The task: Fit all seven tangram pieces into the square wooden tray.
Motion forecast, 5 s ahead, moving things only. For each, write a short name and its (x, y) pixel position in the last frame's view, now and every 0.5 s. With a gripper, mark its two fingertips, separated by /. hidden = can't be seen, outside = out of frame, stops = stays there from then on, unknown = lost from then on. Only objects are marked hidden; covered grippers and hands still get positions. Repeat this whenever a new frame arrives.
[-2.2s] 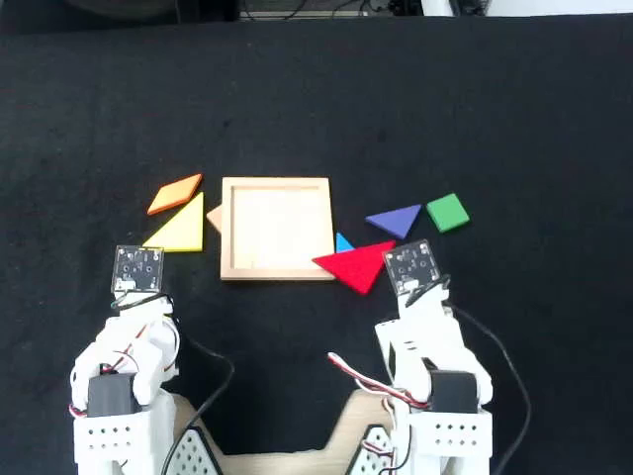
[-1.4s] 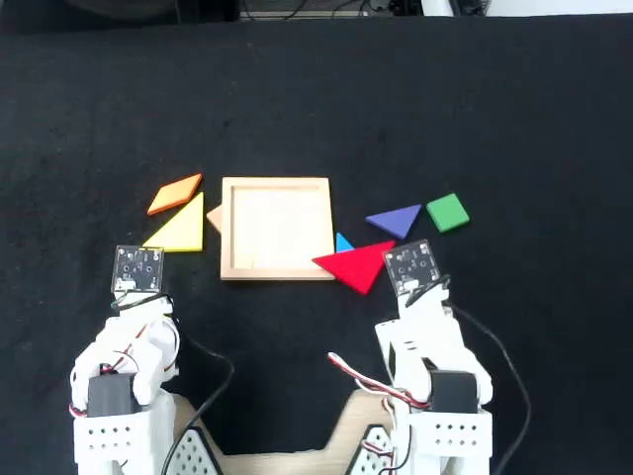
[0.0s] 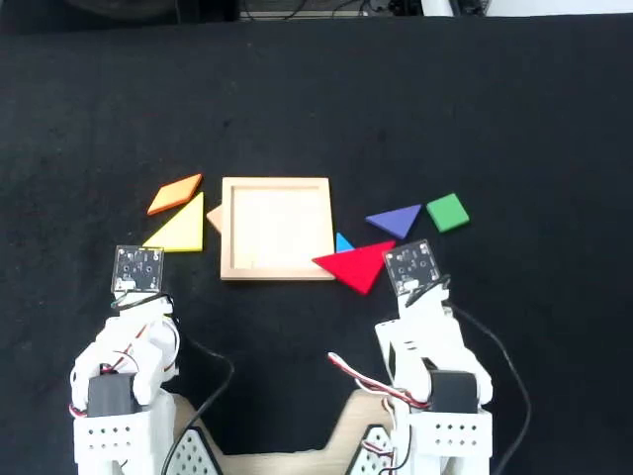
large red triangle: (357, 264) (357, 264) (357, 264) (357, 264) (357, 264) (357, 264) (357, 264) (357, 264) (357, 264) (360, 259) (364, 251)
left white gripper: (144, 305)/(153, 305) (141, 269)/(154, 268) (133, 278)/(144, 277) (137, 268)/(154, 266) (141, 258)/(163, 256) (143, 254)/(168, 251) (142, 258)/(166, 256) (141, 262)/(165, 260) stops
right white gripper: (404, 295)/(394, 298) (404, 295)/(394, 298) (405, 287)/(395, 290) (402, 278)/(388, 283) (399, 269)/(382, 277) (388, 267)/(369, 280) (364, 273)/(347, 296) (347, 276)/(331, 310) (354, 268)/(339, 309) (360, 259)/(346, 299) (365, 249)/(353, 283)

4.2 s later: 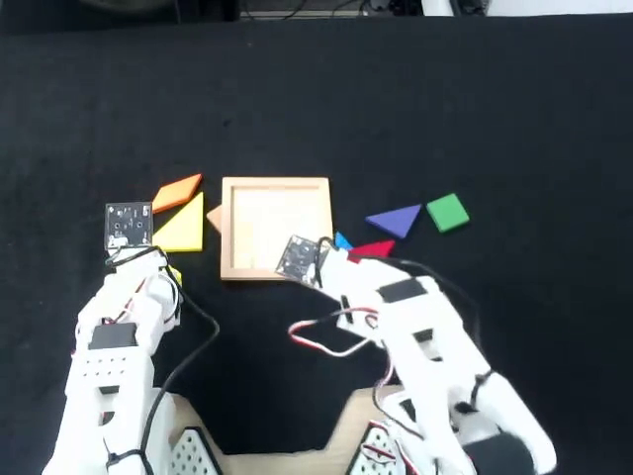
large red triangle: (357, 264) (362, 256) (366, 248) (369, 243) hidden (350, 238) (295, 220) (276, 242) (271, 263) (270, 268) (270, 268)
purple triangle: (397, 220) (399, 217) (402, 214) stops
left white gripper: (144, 265)/(167, 264) (144, 264)/(167, 262) (144, 262)/(166, 260) (143, 261)/(166, 259) (143, 260)/(166, 258) (140, 261)/(162, 258) (126, 264)/(146, 259) stops
right white gripper: (357, 265)/(342, 309) (362, 255)/(349, 293) (367, 245)/(356, 277) (371, 238)/(362, 263) (373, 237)/(367, 252) (351, 231)/(347, 243) (293, 215)/(292, 227) (270, 235)/(269, 247) (262, 255)/(262, 267) (272, 237)/(271, 251) (277, 242)/(276, 257)

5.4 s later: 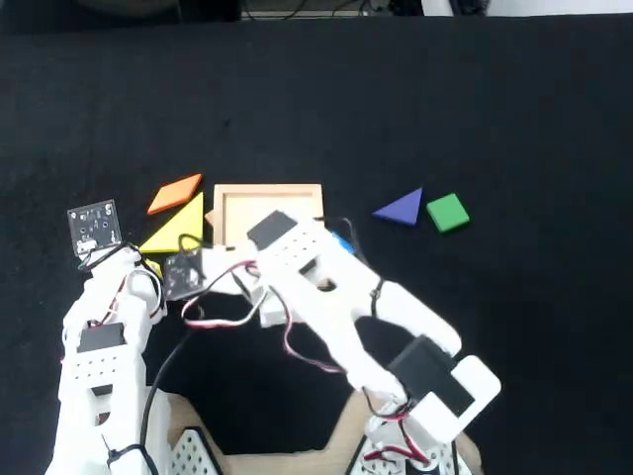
large red triangle: hidden (270, 268) hidden (269, 259) (270, 262) (271, 267) (272, 268) (278, 256) stops
square wooden tray: (269, 237) (269, 237) (269, 237) (269, 237) (269, 238) (268, 240) (267, 241) (279, 231) (284, 231) stops
right white gripper: (271, 302)/(271, 317) (276, 265)/(275, 279) (274, 274)/(273, 286) (272, 269)/(271, 280) (275, 248)/(273, 259) (280, 237)/(277, 247) (301, 219)/(297, 230) (319, 217)/(315, 228) (304, 217)/(300, 228) (285, 219)/(280, 230) (254, 233)/(250, 244)

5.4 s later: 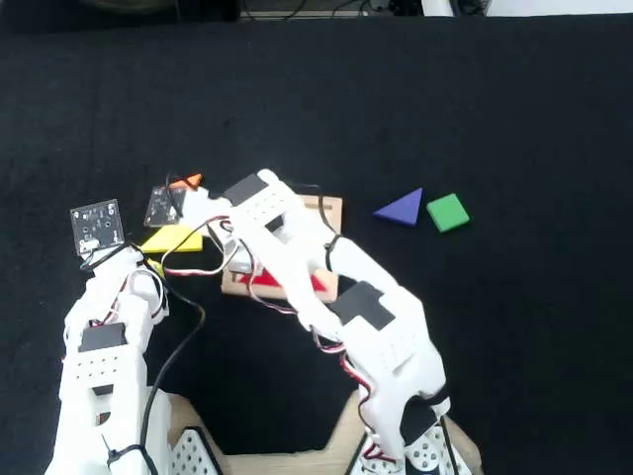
large red triangle: (283, 273) (288, 278) (293, 281) stops
left white gripper: (128, 264)/(148, 259) (129, 264)/(159, 257) (136, 261)/(175, 256) (171, 248)/(211, 259) (177, 234)/(213, 253) (176, 219)/(207, 246) (176, 216)/(205, 243) (176, 218)/(202, 253) (176, 220)/(204, 256) (174, 219)/(198, 248) (171, 218)/(184, 236)
right white gripper: (242, 260)/(239, 271) (298, 248)/(292, 257) (352, 240)/(342, 247) (396, 250)/(385, 254) (404, 253)/(393, 256) (404, 254)/(393, 257) (404, 254)/(393, 257) (404, 256)/(393, 258) (400, 258)/(389, 262) (394, 261)/(383, 265) (391, 261)/(380, 265)

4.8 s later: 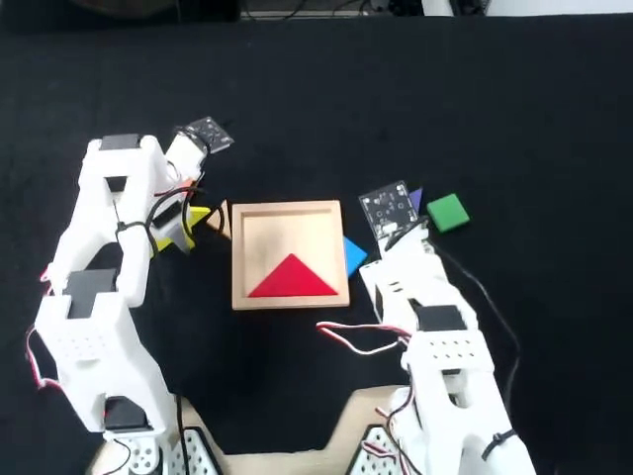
large yellow triangle: (173, 226) (172, 225) (233, 229) (252, 241) (251, 246) (246, 248) (249, 251) (256, 253) stops
left white gripper: (171, 218)/(188, 240) (170, 220)/(178, 230) (229, 221)/(239, 224) (247, 235)/(258, 235) (246, 241)/(257, 242) (242, 244)/(253, 245) (252, 244)/(264, 245) (277, 248)/(290, 250) (285, 224)/(298, 226) (278, 238)/(291, 241) (286, 246)/(299, 250)
right white gripper: (391, 261)/(380, 265) (391, 261)/(380, 265) (403, 258)/(392, 261) (405, 256)/(395, 259) (405, 255)/(395, 258) (405, 255)/(395, 258) (405, 255)/(395, 258) (405, 255)/(395, 258) (407, 255)/(396, 258) (412, 254)/(402, 257) (412, 254)/(402, 257)

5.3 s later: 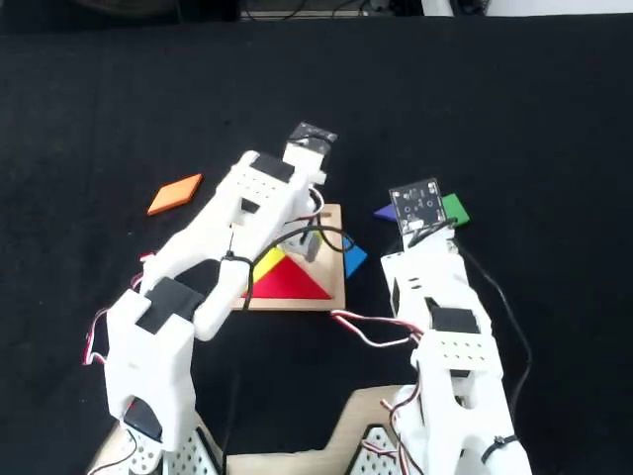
large red triangle: (287, 284) (284, 290) (280, 296) (278, 286) stops
large yellow triangle: (254, 255) (251, 262) (246, 271) (247, 257) stops
square wooden tray: (287, 256) (284, 262) (278, 269) (279, 260) stops
purple triangle: (404, 209) (404, 209) (404, 209) (404, 209) (404, 209) (404, 209) (404, 209) (404, 209) (404, 209) (397, 210) (379, 215)
left white gripper: (291, 251)/(305, 255) (291, 256)/(305, 261) (260, 241)/(275, 247) (264, 234)/(279, 238) (261, 200)/(278, 204) (167, 221)/(194, 217) (124, 256)/(153, 245) (127, 274)/(155, 262) (132, 273)/(160, 262) stops
right white gripper: (412, 254)/(402, 257) (412, 254)/(402, 257) (412, 254)/(402, 257) (412, 254)/(402, 257) (412, 257)/(402, 260) (413, 260)/(402, 263) (416, 246)/(406, 249) (411, 229)/(401, 235) (415, 211)/(406, 217) (416, 194)/(406, 197) (383, 192)/(373, 196)

